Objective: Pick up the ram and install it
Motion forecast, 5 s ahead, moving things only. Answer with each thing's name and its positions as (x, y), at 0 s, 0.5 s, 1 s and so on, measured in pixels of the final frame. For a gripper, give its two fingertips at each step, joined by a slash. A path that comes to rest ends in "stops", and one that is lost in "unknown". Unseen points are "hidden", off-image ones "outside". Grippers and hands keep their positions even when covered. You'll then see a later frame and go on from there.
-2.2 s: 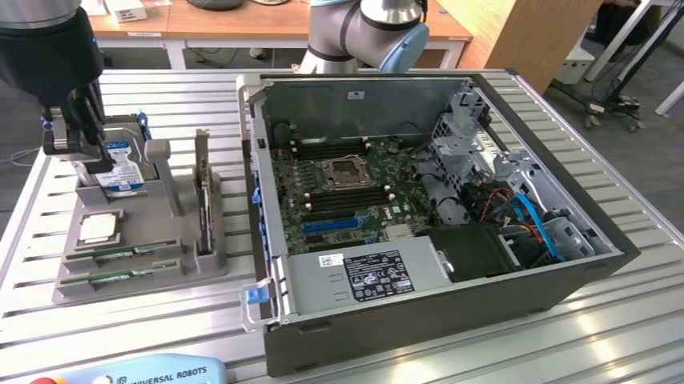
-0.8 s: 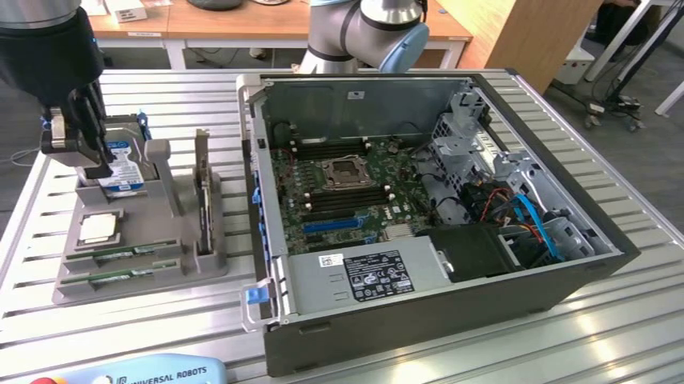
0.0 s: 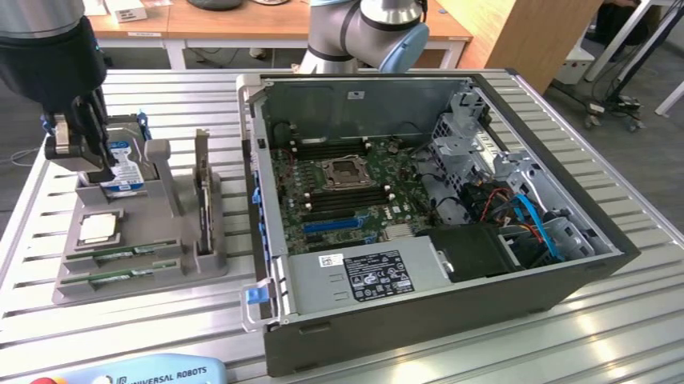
gripper: (105, 166)/(103, 179) (108, 172)/(106, 184) (110, 176)/(108, 189) (112, 180)/(110, 193) (114, 184)/(112, 197) (116, 188)/(114, 200) (116, 188)/(115, 201) (116, 189)/(115, 201) (115, 193)/(114, 205) (114, 198)/(112, 211) (113, 204)/(111, 217)

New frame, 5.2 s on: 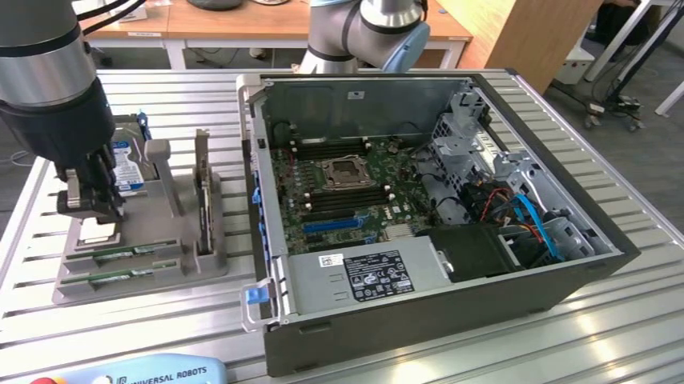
gripper: (113, 206)/(111, 219) (112, 210)/(110, 223) (111, 215)/(109, 229) (110, 216)/(109, 230) (111, 218)/(109, 232) (113, 221)/(112, 235) (115, 225)/(114, 238) (116, 226)/(114, 240) (115, 229)/(114, 243) (117, 231)/(115, 245) (119, 235)/(117, 249)

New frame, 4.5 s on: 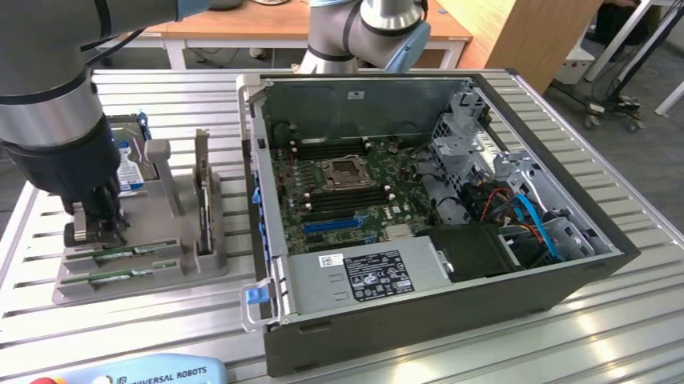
gripper: (117, 231)/(115, 245) (119, 235)/(117, 249) (121, 239)/(119, 252) (122, 240)/(120, 254) (123, 249)/(121, 263) (123, 251)/(122, 265) (124, 252)/(123, 266) (125, 254)/(124, 268) (127, 257)/(126, 271) stops

